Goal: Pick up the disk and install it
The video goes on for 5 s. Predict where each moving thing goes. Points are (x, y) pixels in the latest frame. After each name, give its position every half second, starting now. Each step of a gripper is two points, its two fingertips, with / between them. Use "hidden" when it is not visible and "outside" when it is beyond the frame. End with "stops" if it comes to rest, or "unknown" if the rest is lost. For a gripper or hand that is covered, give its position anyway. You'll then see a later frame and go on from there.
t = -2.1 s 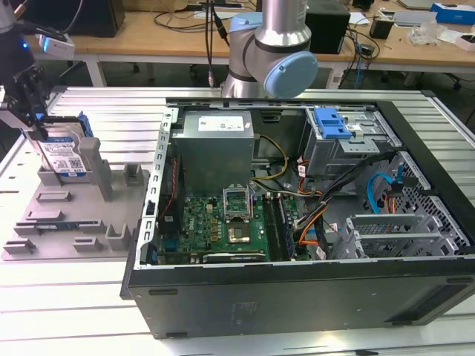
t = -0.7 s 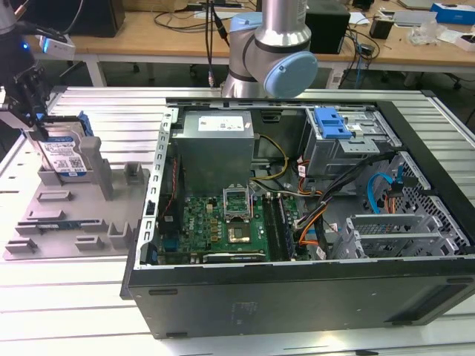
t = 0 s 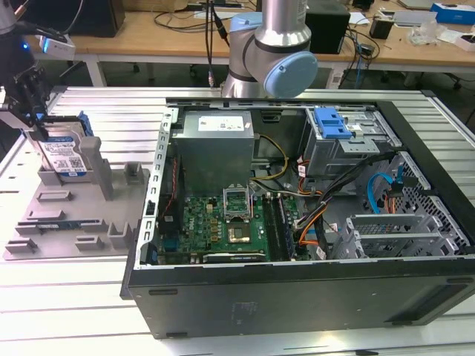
hard disk in blue caddy: (65, 150) (63, 147) (59, 140) (54, 128) (50, 118) (46, 109) (41, 98) (37, 88) (31, 78) (26, 68) (23, 61)
gripper: (53, 131)/(48, 140) (51, 128)/(46, 137) (47, 119)/(42, 129) (41, 106)/(35, 115) (35, 95)/(29, 104) (30, 85)/(24, 94) (25, 74)/(18, 83) (20, 64)/(13, 73) (13, 52)/(6, 60) (7, 40)/outside (3, 32)/outside

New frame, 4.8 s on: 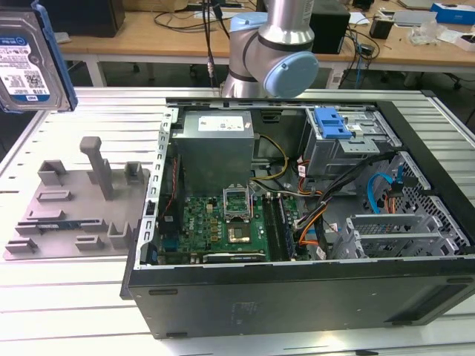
hard disk in blue caddy: (24, 62) (23, 61) (21, 62) (19, 63) (20, 67) (22, 72) (25, 75) (32, 78) (46, 80) (59, 82) (67, 84)
gripper: (4, 34)/outside (3, 32)/outside (2, 32)/outside outside outside (2, 43)/outside (4, 44)/outside (11, 46)/(2, 56) (29, 48)/(21, 58) (44, 50)/(36, 60) (53, 52)/(46, 62)

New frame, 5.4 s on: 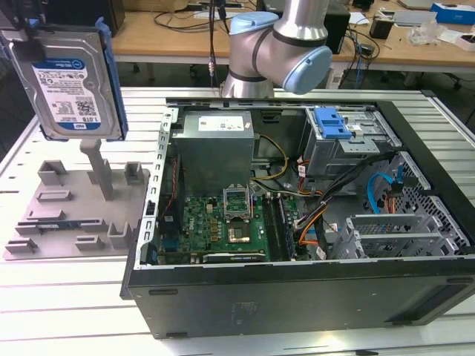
hard disk in blue caddy: (72, 85) (85, 89) (98, 92) (111, 96) (126, 99) (143, 103) (160, 106) (175, 111) (192, 116) (209, 121) (228, 127)
gripper: (60, 53)/(53, 63) (73, 56)/(67, 67) (88, 60)/(82, 70) (101, 62)/(96, 73) (116, 65)/(112, 76) (137, 69)/(134, 80) (153, 72)/(151, 83) (167, 76)/(166, 87) (181, 80)/(181, 92) (200, 85)/(201, 98) (217, 89)/(219, 102)

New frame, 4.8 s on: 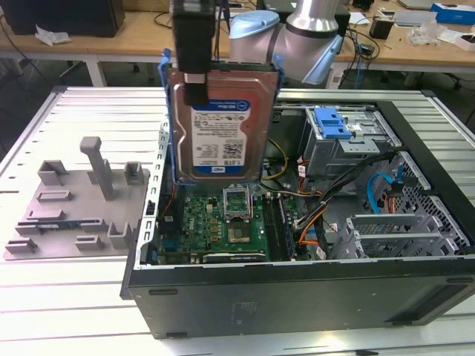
hard disk in blue caddy: (220, 125) (241, 129) (263, 134) (283, 137) (292, 139) (292, 139) (292, 139) (292, 138) (293, 139) (295, 140) (306, 143)
gripper: (211, 88)/(213, 101) (230, 92)/(232, 105) (252, 96)/(256, 110) (278, 100)/(284, 115) (279, 101)/(285, 115) (279, 101)/(285, 115) (279, 101)/(285, 115) (280, 100)/(285, 115) (280, 100)/(286, 116) (282, 102)/(288, 119) (291, 104)/(297, 121)

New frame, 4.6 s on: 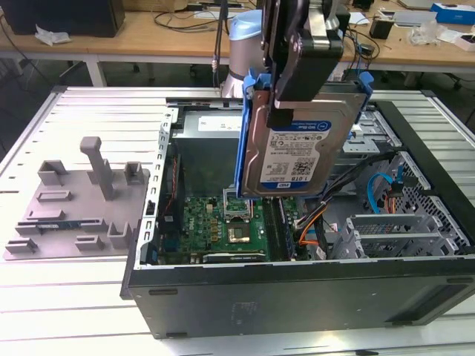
hard disk in blue caddy: (297, 142) (309, 143) (320, 144) (330, 145) (335, 147) (340, 149) (346, 151) (355, 153) (366, 154) (378, 155) (396, 157)
gripper: (283, 103)/(289, 119) (294, 105)/(300, 121) (310, 105)/(318, 122) (319, 106)/(327, 122) (324, 107)/(332, 124) (327, 110)/(334, 127) (332, 111)/(340, 128) (337, 113)/(345, 130) (349, 115)/(358, 132) (366, 115)/(376, 133) (384, 116)/(395, 134)

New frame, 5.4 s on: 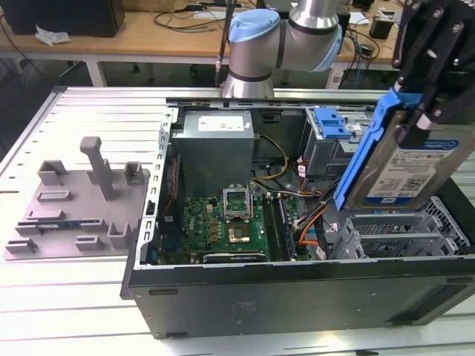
hard disk in blue caddy: (412, 158) (424, 159) (433, 160) (436, 162) (436, 162) (437, 163) (438, 164) (437, 166) (437, 169) (437, 172) (436, 175)
gripper: (400, 117)/(412, 134) (414, 118)/(426, 135) (419, 119)/(432, 137) (421, 122)/(434, 139) (421, 122)/(434, 139) (423, 123)/(436, 140) (423, 125)/(435, 142) (422, 127)/(434, 145) (422, 130)/(435, 147) (422, 133)/(434, 151) (421, 136)/(434, 153)

